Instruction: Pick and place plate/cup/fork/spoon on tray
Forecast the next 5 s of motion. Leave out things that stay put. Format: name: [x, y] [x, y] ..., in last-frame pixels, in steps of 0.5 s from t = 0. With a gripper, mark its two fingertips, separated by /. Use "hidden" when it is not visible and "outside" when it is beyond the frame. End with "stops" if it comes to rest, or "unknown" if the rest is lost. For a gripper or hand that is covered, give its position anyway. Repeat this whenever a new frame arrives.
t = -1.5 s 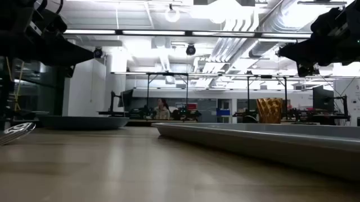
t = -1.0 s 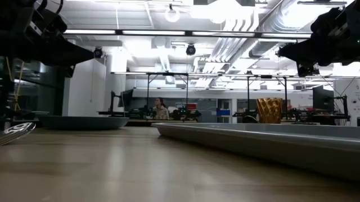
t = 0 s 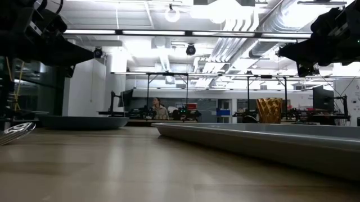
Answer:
robot's left gripper: [94, 57]/[94, 57] [94, 57]/[94, 57] [94, 57]/[94, 57] [94, 57]/[94, 57] [94, 57]/[94, 57] [94, 57]/[94, 57] [95, 56]/[94, 56] [109, 50]/[112, 44] [96, 103]/[105, 100] [88, 121]/[97, 122] [90, 127]/[91, 128]

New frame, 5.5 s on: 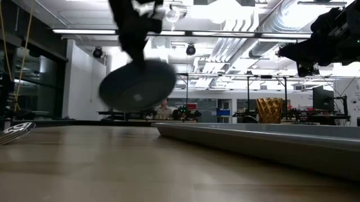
dark blue plate: [138, 86] [211, 74] [259, 99] [294, 120] [298, 127] stops
robot's left gripper: [144, 71]/[145, 71] [199, 61]/[199, 61] [257, 100]/[257, 100] [261, 121]/[261, 123] [259, 99]/[260, 98] [200, 67]/[200, 60] [176, 18]/[177, 5] [128, 2]/outside stops
robot's right gripper: [279, 54]/[279, 54] [279, 54]/[279, 54] [279, 54]/[279, 54] [279, 54]/[279, 54] [279, 54]/[279, 54] [279, 54]/[279, 54] [279, 54]/[279, 54] [279, 54]/[279, 54] [287, 4]/[287, 4] [251, 46]/[252, 47] [266, 87]/[278, 87]

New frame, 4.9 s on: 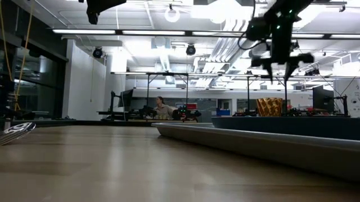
amber textured cup: [269, 113] [269, 113] [269, 113] [261, 95] [253, 77] [249, 85] [255, 96] [257, 105] [261, 101] [260, 106] [261, 107]
robot's right gripper: [272, 84]/[283, 84] [277, 93]/[290, 92] [272, 103]/[285, 103] [276, 106]/[282, 105] [259, 71]/[260, 71] [260, 73]/[260, 73] [263, 87]/[263, 87] [263, 88]/[263, 88] [271, 89]/[271, 89] [270, 100]/[270, 100] [270, 99]/[273, 100]

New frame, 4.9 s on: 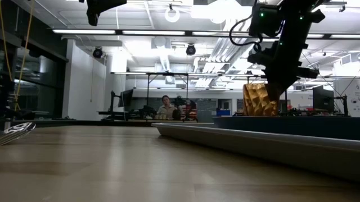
robot's left gripper: [127, 1]/outside [127, 2]/outside [127, 2]/outside [127, 2]/outside [127, 2]/outside [127, 4]/outside [106, 24]/[105, 4] outside outside outside/[17, 132] outside/[8, 147]
robot's right gripper: [271, 100]/[273, 100] [262, 85]/[269, 87] [227, 34]/[236, 45] [226, 5]/[232, 20] [256, 9]/[260, 27] outside outside/[248, 1] outside/[249, 7] outside/[250, 12] [253, 3]/[253, 21] [254, 5]/[253, 22]

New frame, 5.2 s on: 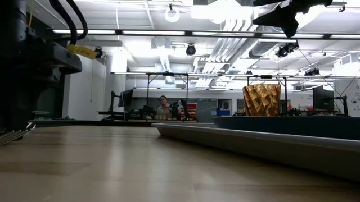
metal spoon: [16, 133] [18, 134] [33, 135] [31, 135] [31, 135] [31, 135] [31, 135] [31, 135] [31, 135] [32, 126] [88, 70]
robot's left gripper: outside/[10, 148] outside/[0, 145] [25, 116]/[26, 116] [43, 105]/[52, 102] [62, 112]/[72, 106] [80, 110]/[76, 101] [80, 119]/[66, 108] [67, 127]/[38, 121] [64, 138]/[42, 136] [54, 127]/[53, 127] [108, 58]/[107, 58]
robot's right gripper: [254, 6]/[253, 22] [254, 6]/[253, 22] [254, 6]/[253, 22] [254, 6]/[253, 23] [254, 6]/[253, 23] [254, 8]/[254, 25] [255, 10]/[255, 27] stops

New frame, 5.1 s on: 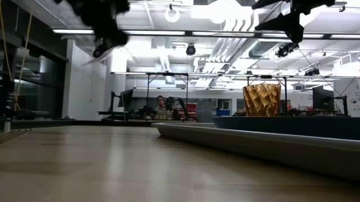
metal spoon: [101, 56] [137, 44] [174, 32] [196, 24] [198, 22] [229, 20] [294, 19] [292, 8] hidden hidden hidden
robot's left gripper: [124, 41]/[124, 41] [168, 22]/[168, 22] [181, 12]/[181, 12] [186, 4]/[186, 4] [185, 5]/[185, 4] outside outside outside outside [202, 1]/outside [201, 1]/outside
robot's right gripper: [252, 9]/[255, 28] outside/[217, 2] [193, 16]/[201, 33] [188, 16]/[193, 27] [190, 18]/[190, 19] [216, 21]/[216, 21] [294, 28]/[294, 28] [257, 3]/[257, 3] outside outside outside

